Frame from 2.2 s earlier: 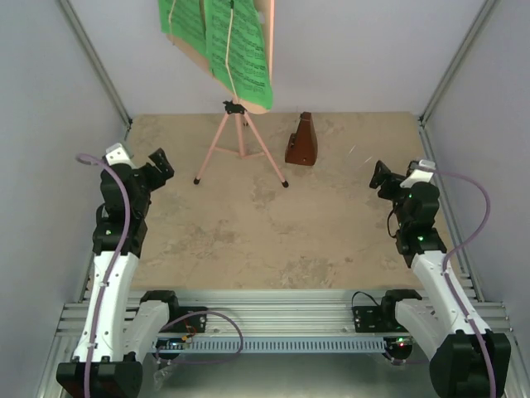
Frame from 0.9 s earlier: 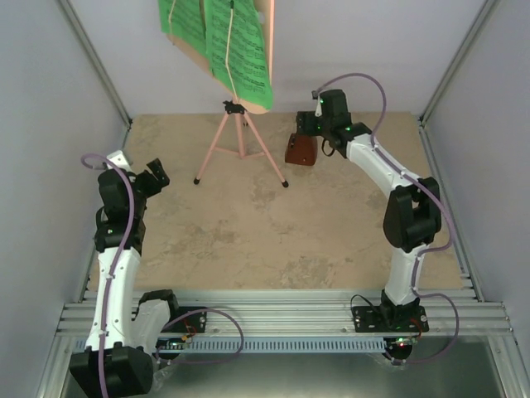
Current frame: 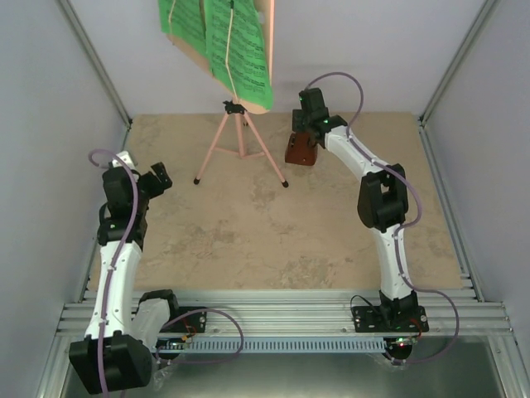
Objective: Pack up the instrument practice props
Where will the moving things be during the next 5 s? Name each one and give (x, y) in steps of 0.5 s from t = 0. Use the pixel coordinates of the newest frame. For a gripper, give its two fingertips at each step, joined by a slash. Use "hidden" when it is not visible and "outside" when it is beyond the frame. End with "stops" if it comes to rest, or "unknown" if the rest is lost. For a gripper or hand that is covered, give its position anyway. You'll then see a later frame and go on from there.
brown wooden metronome: (302, 143) (310, 153) (309, 191) (300, 230) (283, 248) stops
robot's left gripper: (132, 177)/(162, 164) (133, 181)/(163, 168) (151, 177)/(180, 168) (177, 153)/(207, 154) (183, 159)/(211, 163) stops
robot's right gripper: (297, 117)/(313, 117) (306, 126)/(318, 124) (321, 160)/(333, 157) (299, 208)/(309, 198) (271, 232)/(279, 221) (261, 228)/(283, 202) (285, 234)/(307, 208) (278, 249)/(296, 220) (274, 249)/(292, 220) (273, 248)/(292, 222) (275, 242)/(293, 221)

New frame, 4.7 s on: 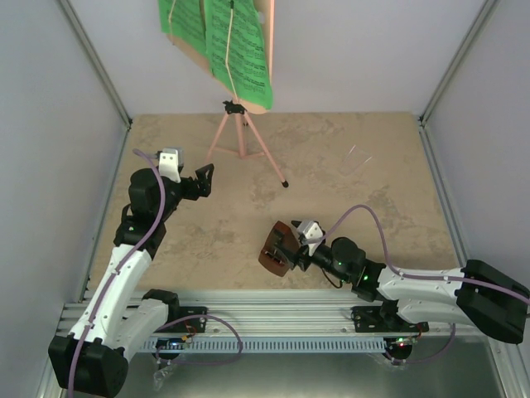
robot's left gripper: (183, 162)/(213, 166) (183, 162)/(213, 166) (185, 163)/(214, 166) (196, 169)/(222, 173) (239, 184)/(257, 196) (278, 205)/(286, 217) (280, 211)/(286, 224) (279, 211)/(287, 224) (269, 196)/(282, 215) (252, 183)/(273, 201) (197, 162)/(228, 167)
robot's right gripper: (274, 245)/(292, 222) (276, 242)/(293, 221) (280, 241)/(293, 224) (281, 240)/(293, 225) (280, 238)/(293, 225) (280, 234)/(292, 221) (278, 231)/(292, 218) (275, 231)/(295, 213) (283, 232)/(305, 209) (329, 179)/(360, 172) (351, 164)/(372, 170)

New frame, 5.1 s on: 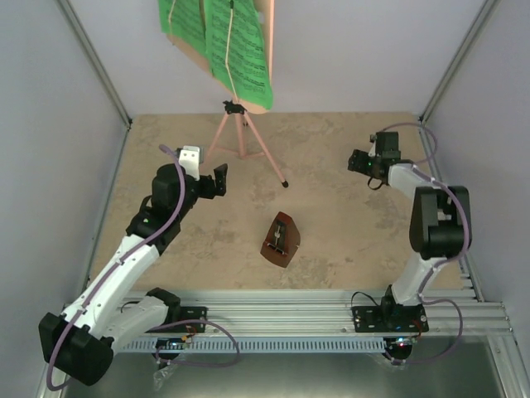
brown wooden metronome: (281, 240) (281, 240) (281, 240) (281, 240) (281, 240) (281, 240) (281, 240) (278, 223) (274, 205) stops
clear plastic metronome cover: (355, 161) (355, 161) (355, 161) (355, 162) (354, 167) (337, 189) (336, 184) (336, 184) (335, 183) (319, 194) (301, 208)
robot's left gripper: (194, 162)/(226, 166) (194, 161)/(226, 165) (195, 162)/(227, 166) (196, 162)/(227, 166) (216, 167)/(244, 176) (271, 203)/(296, 219) (278, 212)/(299, 225) (272, 209)/(288, 216) (268, 184)/(285, 186) (265, 176)/(296, 178) (242, 157)/(273, 161)
robot's right gripper: (350, 160)/(370, 167) (347, 168)/(366, 173) (353, 165)/(363, 168) (359, 169)/(360, 169) (364, 179)/(365, 179) (346, 195)/(347, 195) (347, 188)/(347, 188) (347, 186)/(348, 186) (345, 186)/(346, 186) (330, 196)/(331, 196) (320, 191)/(321, 191)

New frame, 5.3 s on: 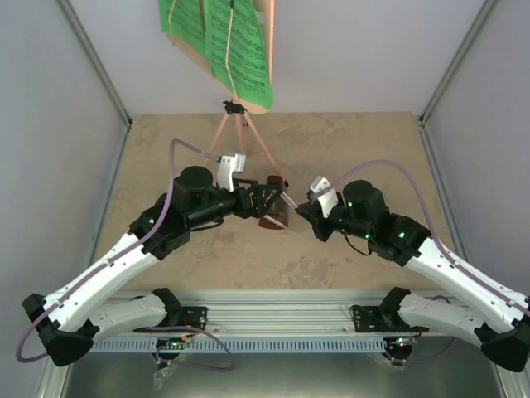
clear plastic metronome cover: (288, 217) (285, 221) (282, 225) (279, 230) (280, 230) (280, 221) (279, 218) stops
robot's left gripper: (257, 183)/(281, 189) (260, 208)/(276, 210) (260, 216)/(266, 217) (262, 224)/(264, 224) (263, 225)/(264, 224) (261, 218)/(261, 218) (261, 214)/(261, 214) stops
robot's right gripper: (297, 210)/(298, 209) (288, 218)/(289, 217) (287, 220)/(288, 219) (286, 225)/(288, 221) (291, 224)/(308, 200) (311, 224)/(330, 193) (311, 239)/(323, 199) (308, 246)/(318, 201) (288, 237)/(297, 197) (284, 240)/(288, 205) (283, 236)/(287, 206)

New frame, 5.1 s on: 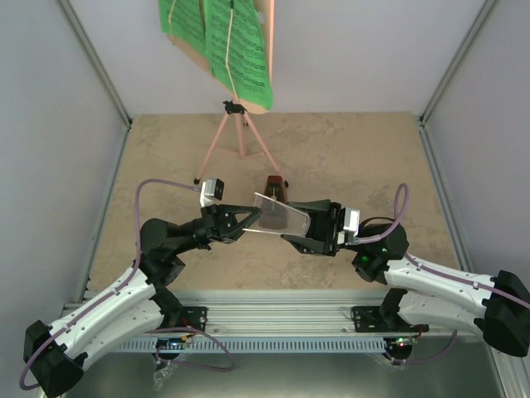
brown wooden metronome: (274, 204) (274, 204) (274, 204) (274, 204) (274, 204) (282, 204) stops
clear plastic metronome cover: (277, 216) (286, 216) (309, 218) (325, 226) (326, 228) (327, 229) (328, 228) (312, 221) (295, 212) (290, 207) (289, 206)
robot's left gripper: (260, 212)/(259, 211) (260, 212)/(248, 207) (240, 202)/(248, 203) (253, 209)/(273, 211) (257, 215)/(276, 219) (267, 216)/(284, 222) (269, 211)/(288, 217) (265, 162)/(286, 167) (259, 172)/(282, 181) (256, 170)/(279, 179) (253, 170)/(277, 179)
robot's right gripper: (283, 236)/(288, 206) (293, 231)/(299, 203) (307, 225)/(319, 205) (306, 227)/(320, 213) (308, 228)/(322, 215) (308, 229)/(322, 216) (312, 228)/(327, 216) (302, 223)/(318, 213) (287, 209)/(304, 201) (283, 201)/(300, 195) (282, 200)/(299, 194)

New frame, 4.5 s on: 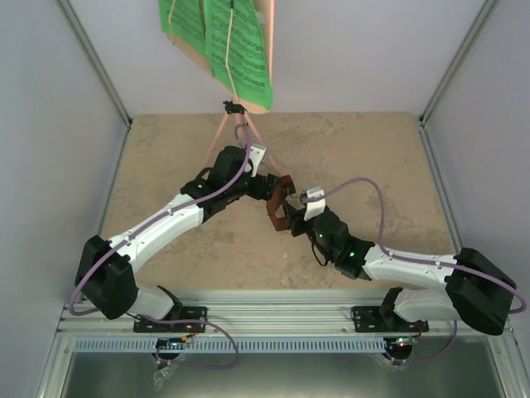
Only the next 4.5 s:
clear plastic metronome cover: (290, 206) (289, 206) (289, 207) (291, 208) (289, 205) (288, 204) (286, 202) (283, 199) stops
robot's left gripper: (256, 170)/(279, 179) (253, 170)/(277, 179) (252, 170)/(277, 180) (252, 170)/(276, 181) (252, 170)/(276, 181) (252, 170)/(276, 181) (252, 170)/(276, 181) (251, 170)/(276, 180) (244, 165)/(270, 175) (242, 164)/(269, 175)
robot's right gripper: (283, 201)/(300, 195) (281, 200)/(299, 194) (282, 203)/(299, 197) (283, 203)/(300, 197) (282, 202)/(299, 195) (281, 201)/(298, 195) (278, 200)/(295, 193) (273, 196)/(291, 190) stops

